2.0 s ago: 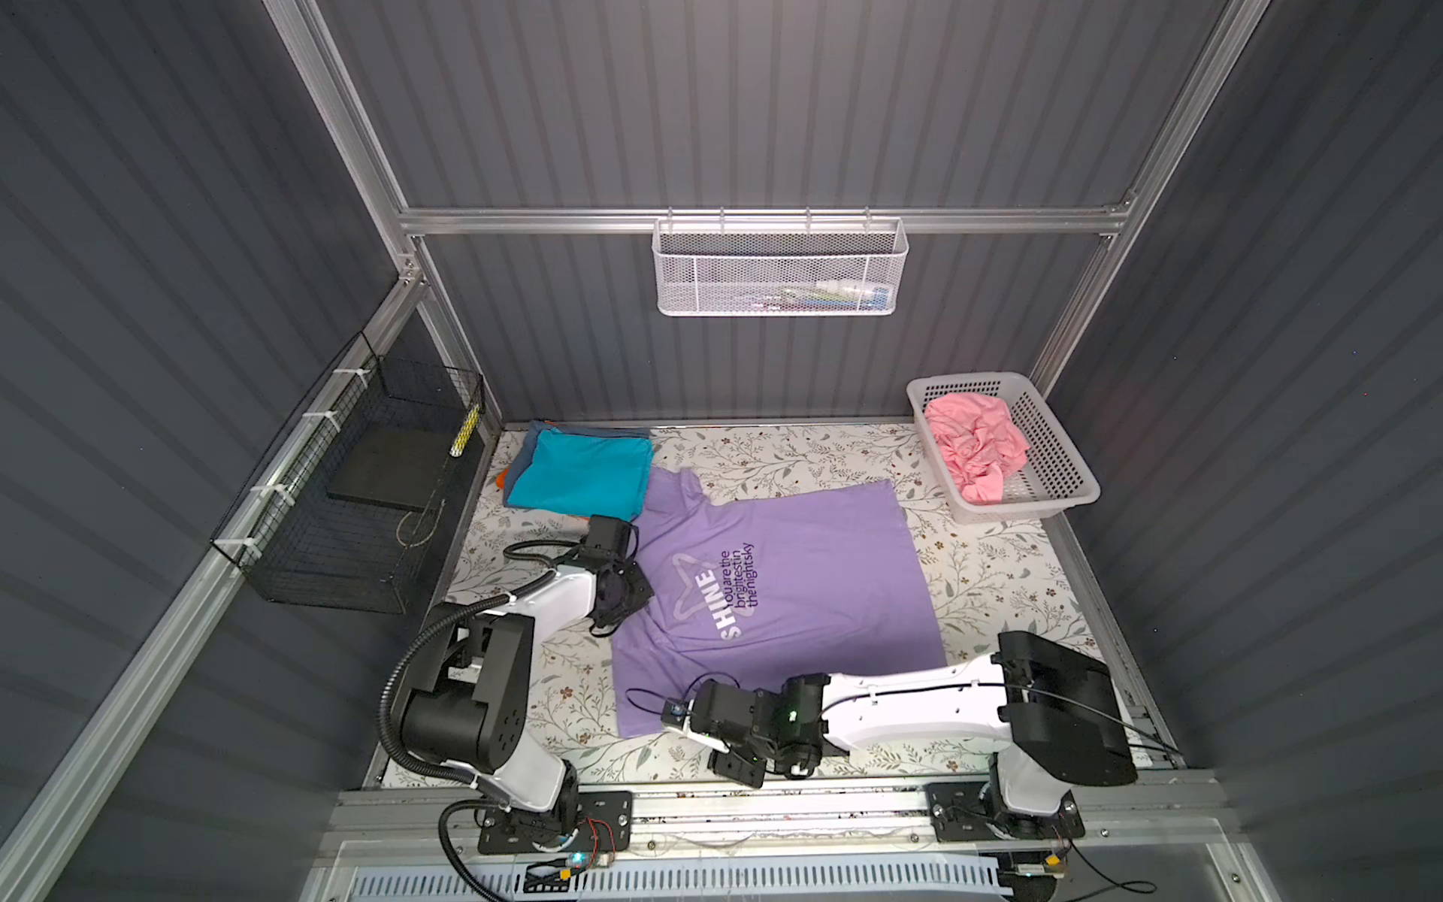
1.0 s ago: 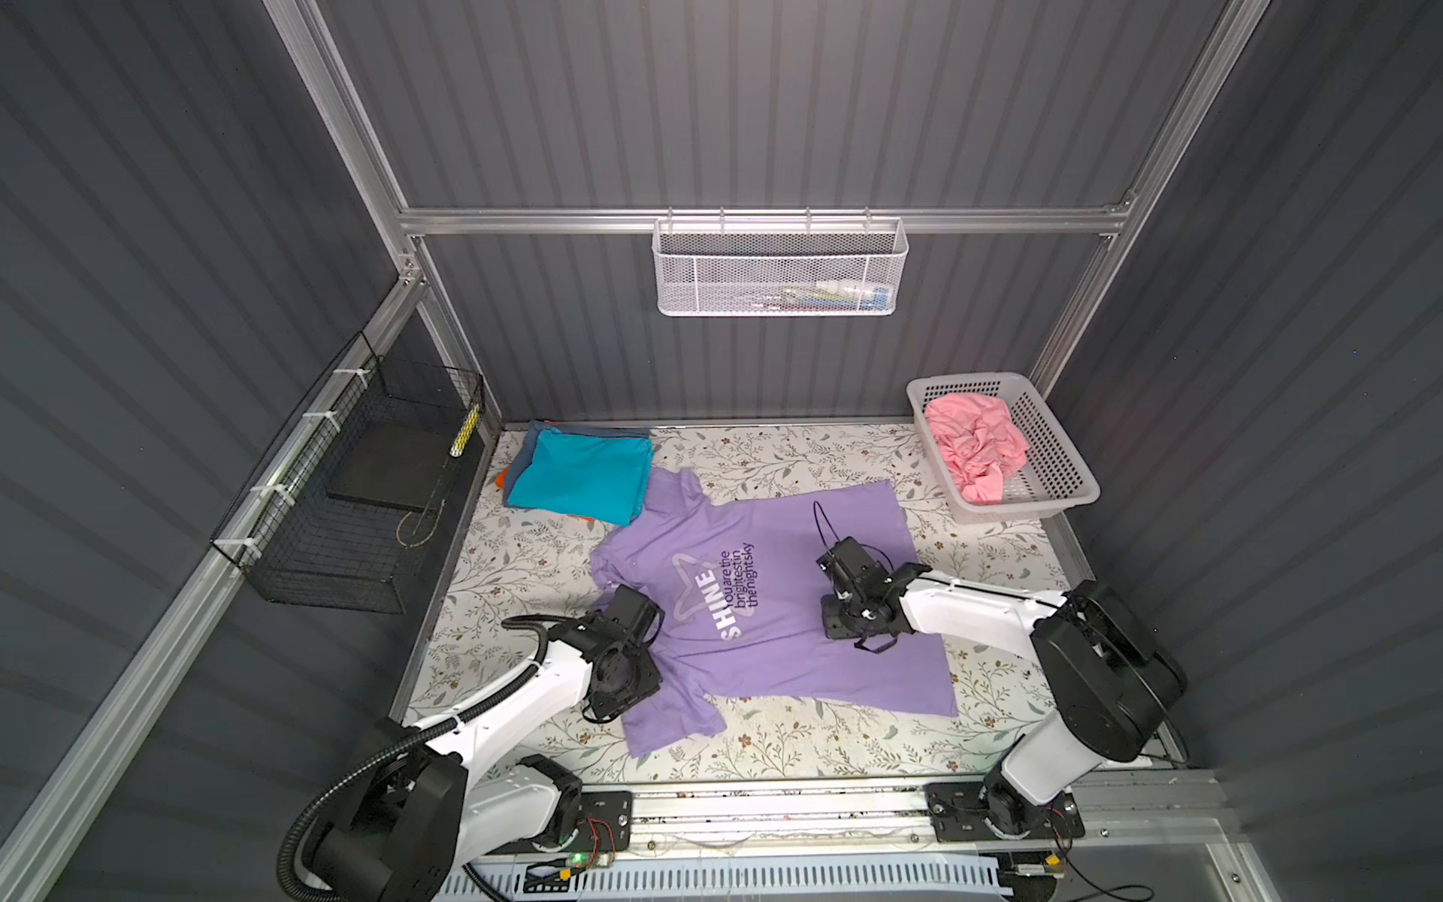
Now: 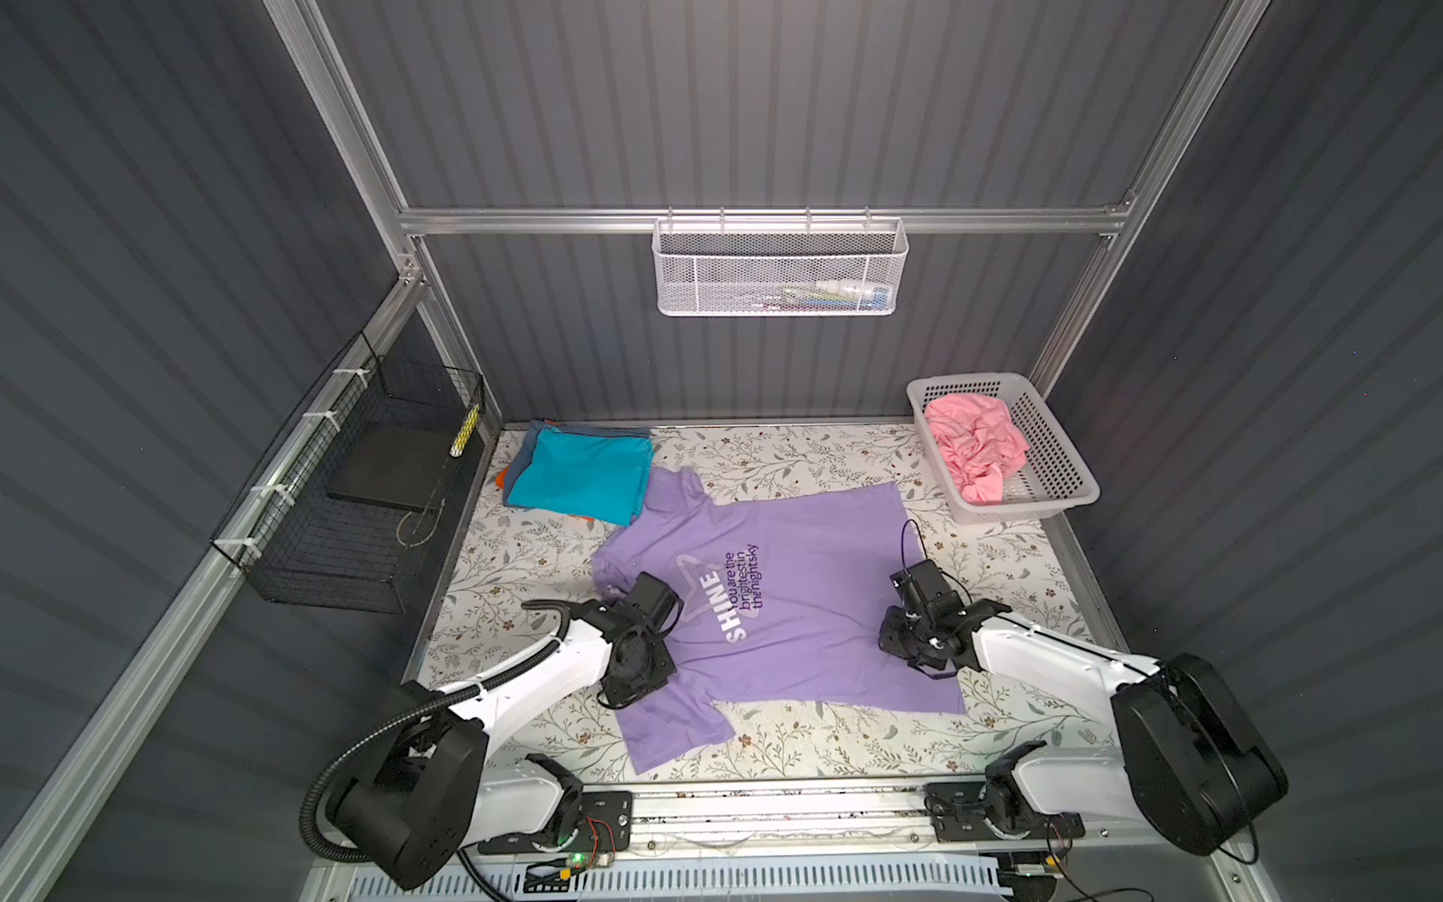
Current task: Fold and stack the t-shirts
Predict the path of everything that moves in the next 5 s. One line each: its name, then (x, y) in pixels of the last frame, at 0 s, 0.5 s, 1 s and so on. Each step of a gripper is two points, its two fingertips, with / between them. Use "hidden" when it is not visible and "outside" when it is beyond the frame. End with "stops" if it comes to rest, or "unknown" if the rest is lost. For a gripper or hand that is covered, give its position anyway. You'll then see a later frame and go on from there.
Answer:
robot's left gripper: (646, 688)/(657, 682) (646, 698)/(656, 692) (658, 611)/(682, 602) (658, 546)/(689, 539) (650, 527)/(678, 517) (649, 522)/(676, 512) (648, 519)/(674, 508) (639, 501)/(674, 486) (653, 503)/(682, 490) (664, 500)/(664, 500) (640, 498)/(641, 498)
robot's right gripper: (890, 641)/(895, 643) (924, 657)/(924, 657) (923, 595)/(929, 598) (923, 594)/(936, 598) (922, 652)/(937, 659) (943, 676)/(943, 676) (964, 692)/(983, 707) (924, 574)/(950, 583) (887, 521)/(929, 527) (883, 504)/(923, 512) (871, 489)/(911, 498)

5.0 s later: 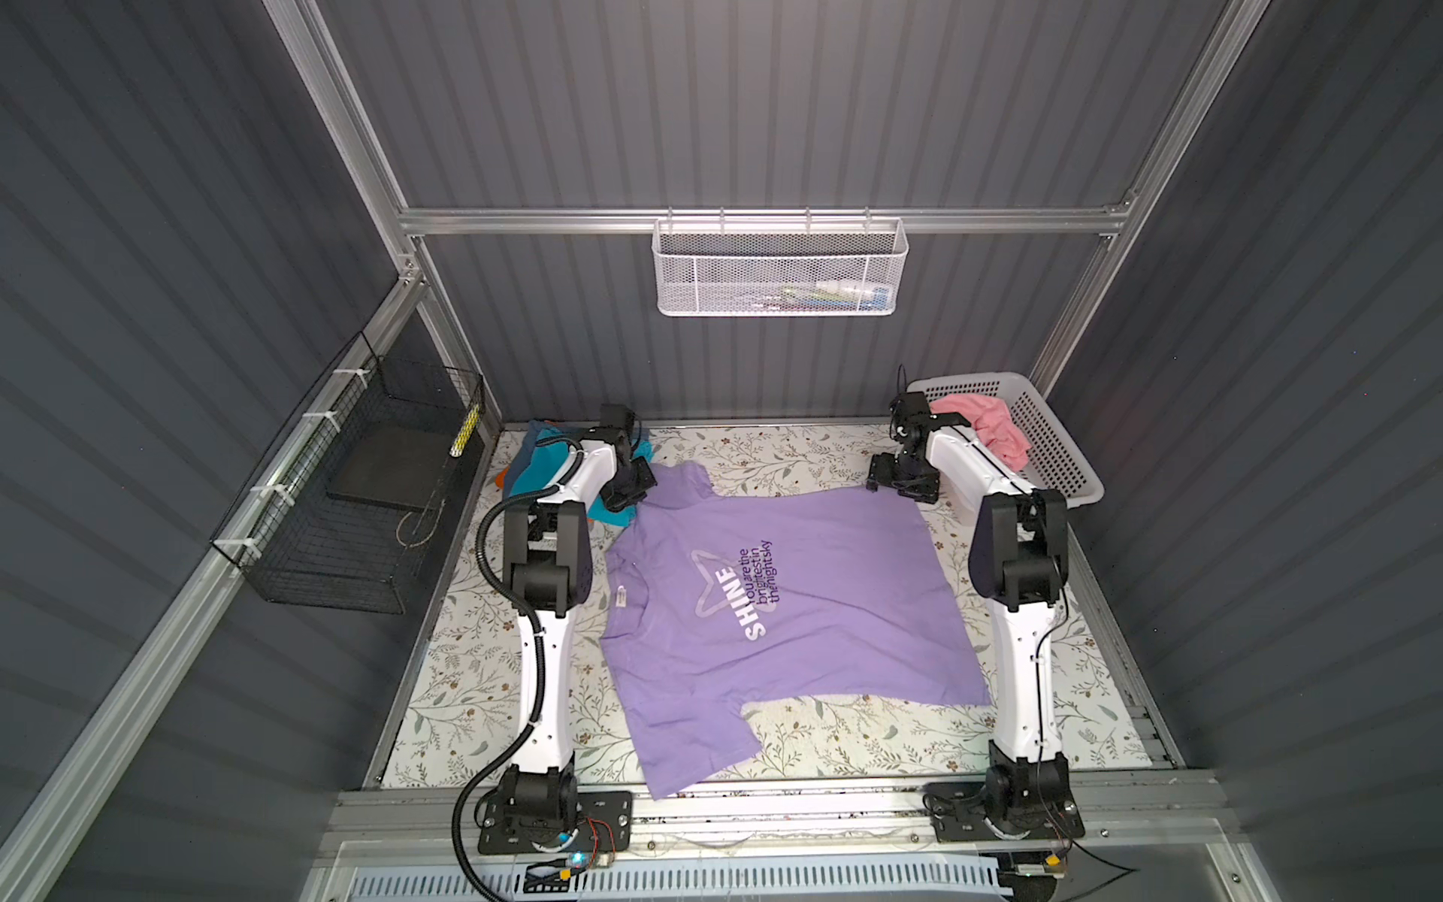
robot's left gripper: (640, 498)/(641, 498) (642, 499)/(643, 499) (644, 499)/(644, 499) (640, 484)/(641, 484) (633, 538)/(633, 537) (623, 574)/(634, 567) (610, 535)/(639, 523) (673, 517)/(714, 516) (679, 529)/(682, 529) (689, 537)/(689, 537) (695, 616)/(712, 620)
robot's right gripper: (871, 489)/(911, 498) (867, 487)/(896, 493) (887, 492)/(887, 492) (901, 484)/(902, 484) (910, 521)/(910, 521) (909, 545)/(923, 550) (920, 522)/(939, 528) (914, 518)/(934, 524) stops

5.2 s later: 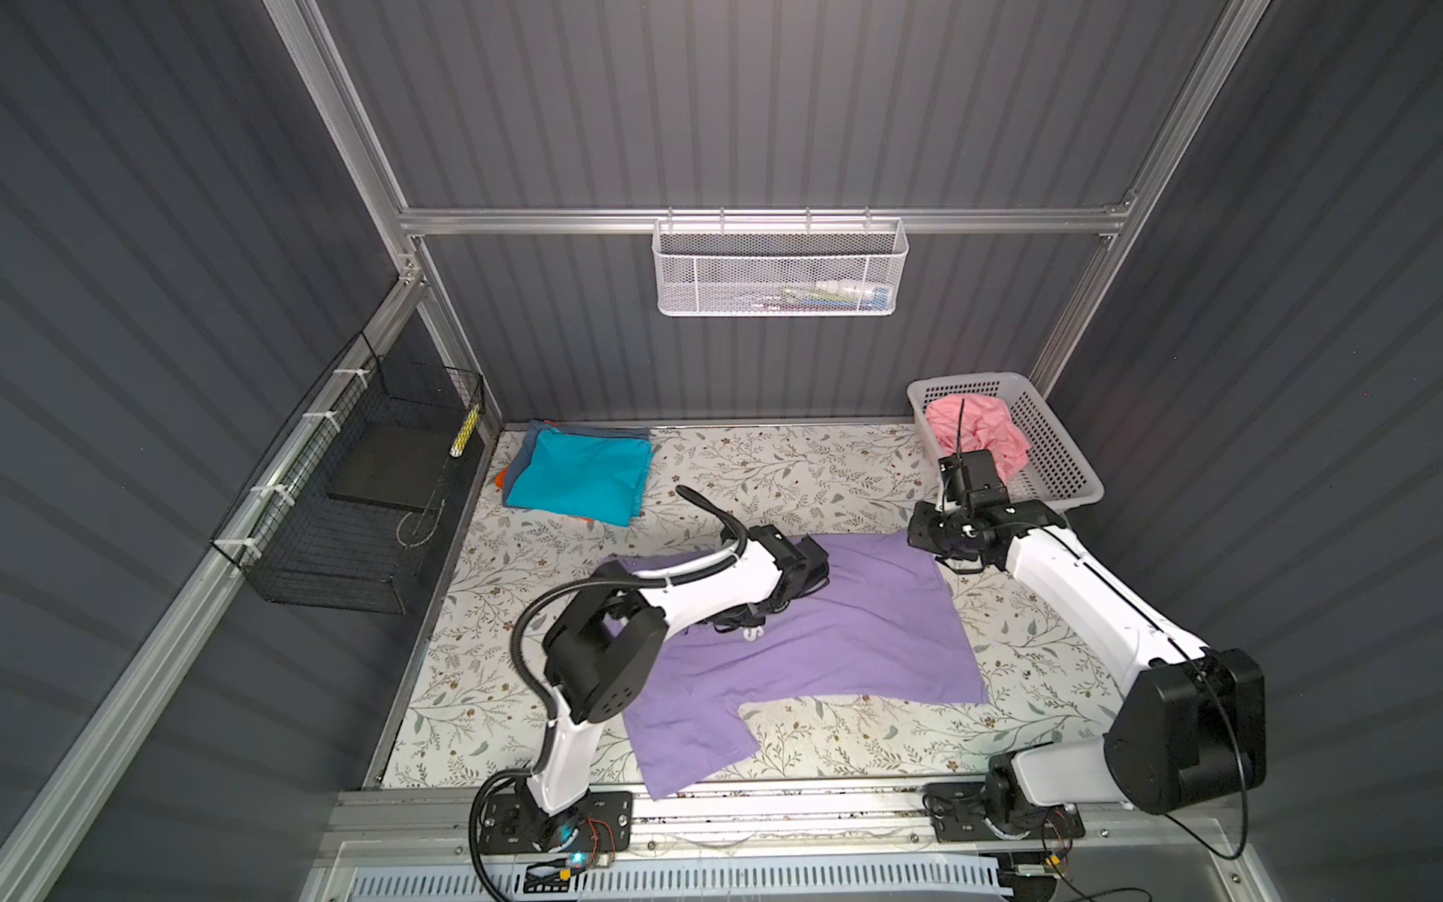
robot's left gripper: (691, 606)/(720, 609) (626, 562)/(640, 556) (615, 572)/(632, 564) (610, 579)/(625, 571) (609, 579)/(623, 572) (608, 579)/(622, 572) (608, 579)/(621, 573) (607, 581)/(620, 575) (607, 580)/(619, 574) (607, 580)/(618, 575) (592, 580)/(620, 567)
robot's right gripper: (908, 530)/(927, 535) (785, 552)/(793, 550) (815, 544)/(830, 545) (910, 535)/(933, 540) (904, 529)/(927, 535) (917, 523)/(917, 523) (916, 502)/(926, 505) (899, 526)/(924, 533) (906, 531)/(906, 531) (913, 488)/(915, 489) (905, 493)/(931, 499)

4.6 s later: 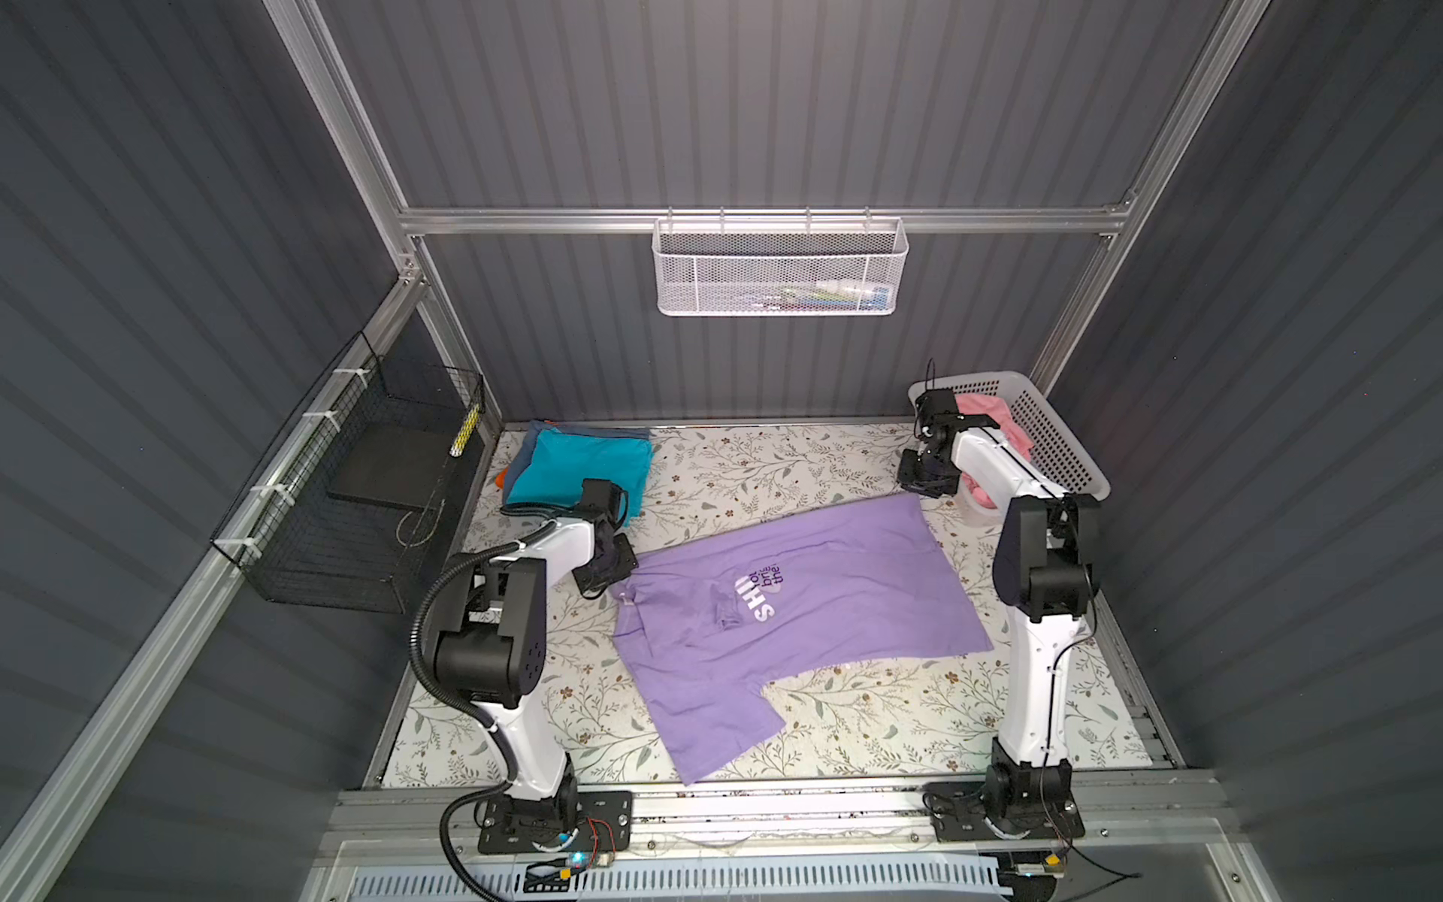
purple t-shirt: (785, 611) (778, 611) (778, 611) (778, 611) (780, 611) (780, 611) (780, 611) (780, 611) (778, 607) (780, 584) (779, 583)
robot's left gripper: (607, 580)/(618, 575) (591, 573)/(620, 560) (639, 602)/(664, 594) (640, 617)/(663, 609) (638, 617)/(659, 610) (633, 614)/(659, 606) (641, 722)/(686, 718) (678, 746)/(712, 743) (691, 737)/(692, 737) (689, 642)/(690, 641) (667, 617)/(669, 616)
robot's right gripper: (909, 488)/(917, 491) (911, 501)/(932, 506) (904, 539)/(926, 544) (911, 535)/(911, 535) (926, 534)/(927, 535) (935, 543)/(955, 549) (940, 625)/(975, 641) (938, 634)/(982, 662) (957, 633)/(958, 634) (949, 583)/(949, 583) (929, 555)/(929, 555)

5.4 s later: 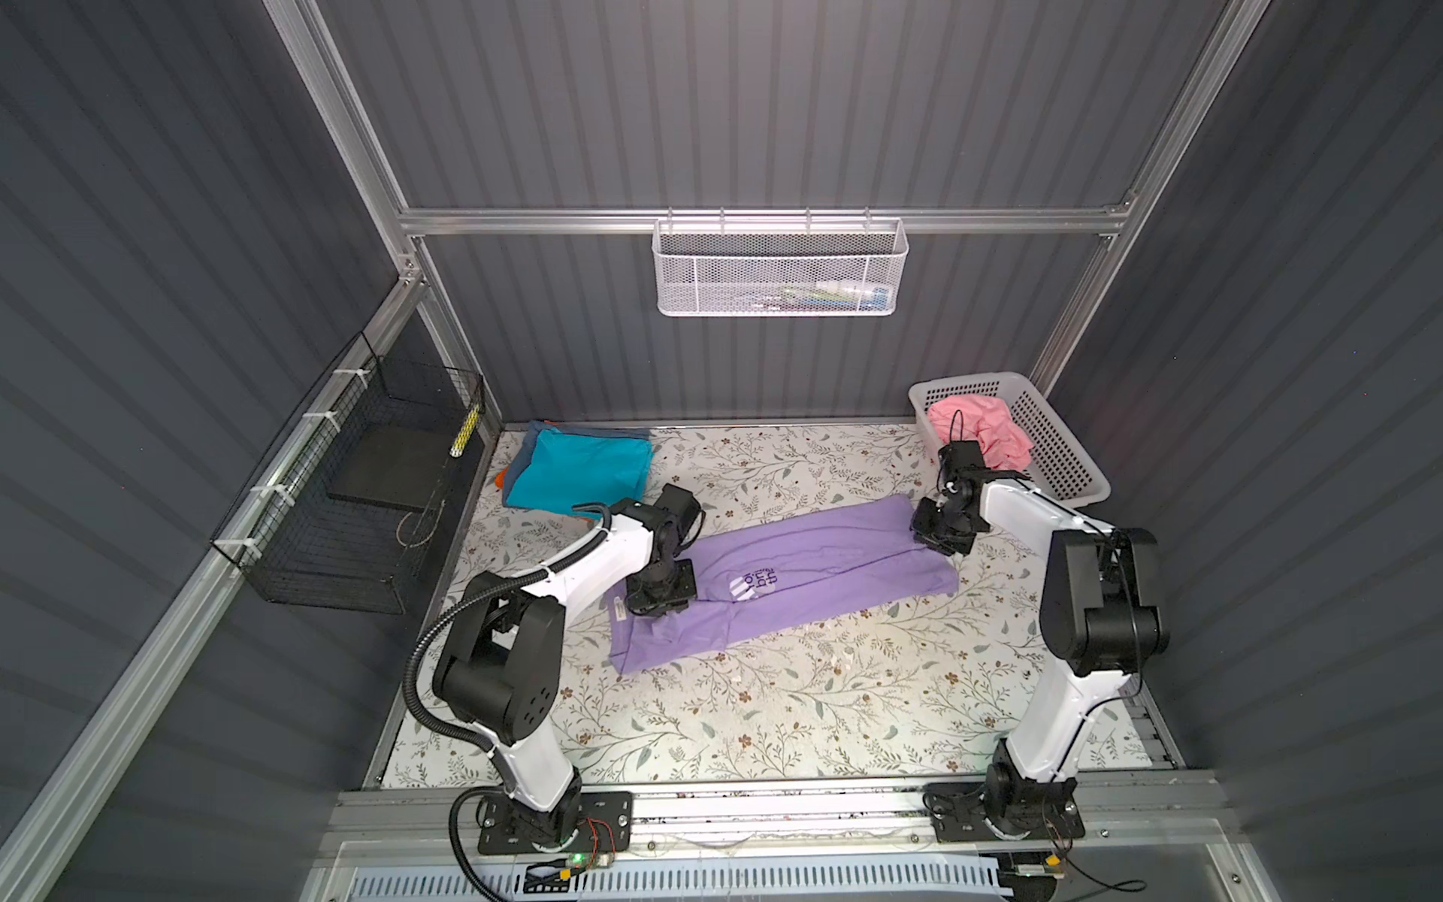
purple t-shirt: (778, 582) (778, 582) (778, 582) (778, 582) (778, 580) (779, 577) (782, 573) (785, 568) (793, 576) (801, 583) (804, 611)
robot's left gripper: (664, 613)/(677, 610) (636, 581)/(658, 575) (625, 634)/(657, 623) (642, 623)/(657, 617) (655, 582)/(664, 579) (641, 567)/(668, 559) (669, 596)/(693, 592) (676, 566)/(703, 563) (661, 568)/(689, 562) (677, 585)/(700, 581) (713, 520)/(735, 516)
robot's right gripper: (914, 539)/(925, 545) (822, 556)/(836, 556) (728, 634)/(746, 629) (705, 634)/(714, 633) (709, 572)/(712, 573) (722, 562)/(729, 565) (745, 534)/(757, 539) (783, 551)/(794, 553) (832, 550)/(843, 550) (875, 592)/(894, 592) (795, 670)/(810, 661)

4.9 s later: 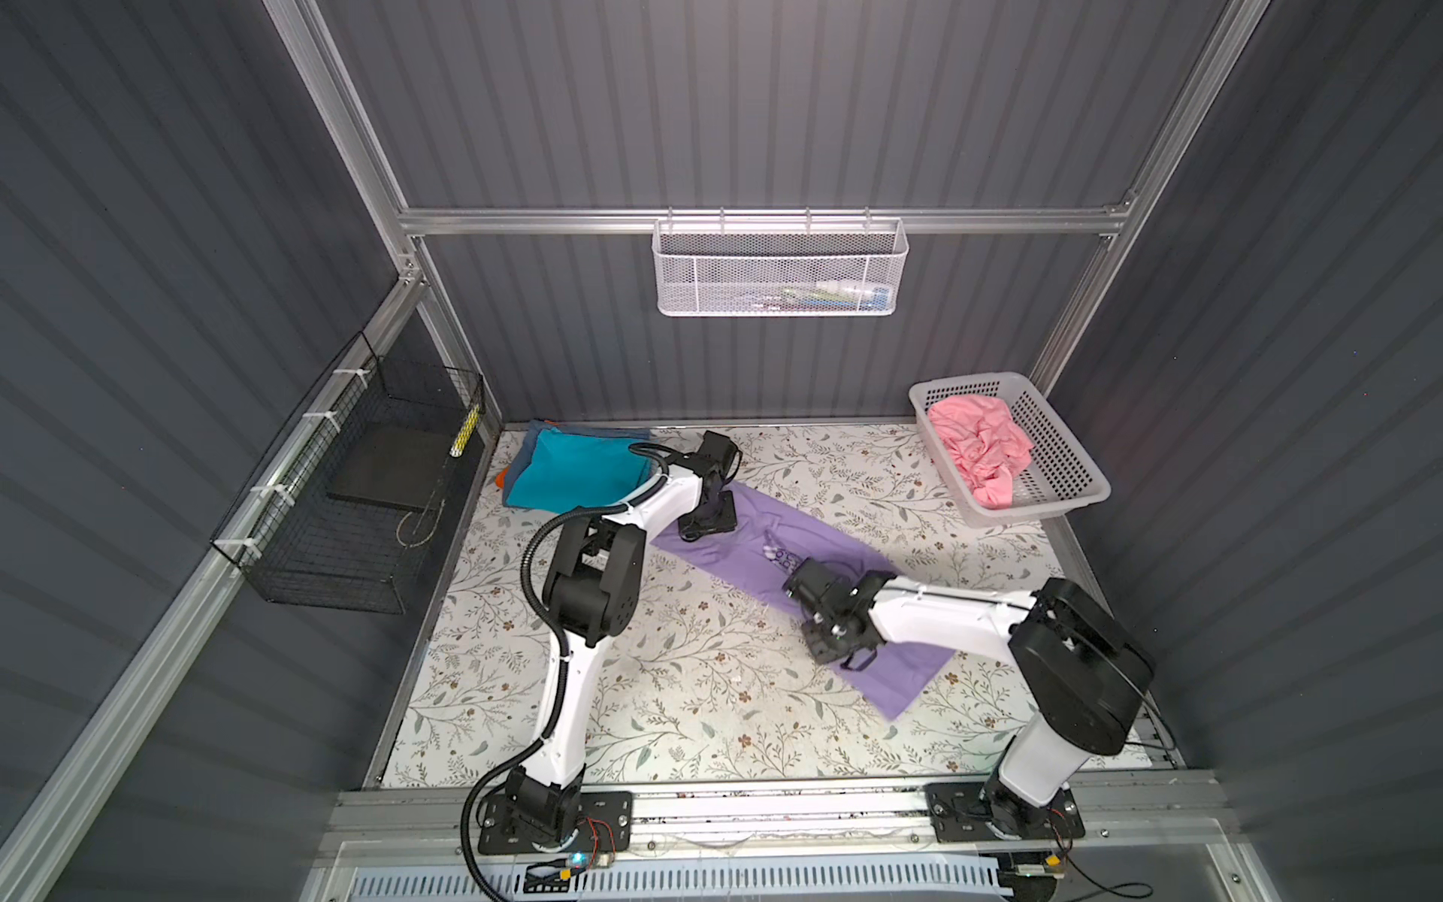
purple t-shirt: (807, 589) (792, 632) (787, 631) (787, 631) (787, 631) (787, 631) (786, 611) (785, 575) (785, 559) stops
robot's left gripper: (705, 532)/(726, 528) (760, 495)/(783, 490) (753, 459)/(783, 453) (676, 593)/(708, 591) (676, 750)/(716, 750) (713, 756)/(742, 754) (740, 739)/(744, 738) (744, 611)/(747, 611) (740, 573)/(743, 573) (735, 554)/(742, 552) (716, 522)/(737, 514)
robot's right gripper: (822, 644)/(838, 637) (700, 684)/(713, 671) (792, 654)/(810, 645) (845, 720)/(868, 714) (846, 771)/(875, 764) (848, 770)/(867, 769) (850, 736)/(851, 736) (828, 629)/(829, 629) (826, 581)/(827, 581) (828, 564)/(830, 565) (839, 536)/(852, 546)

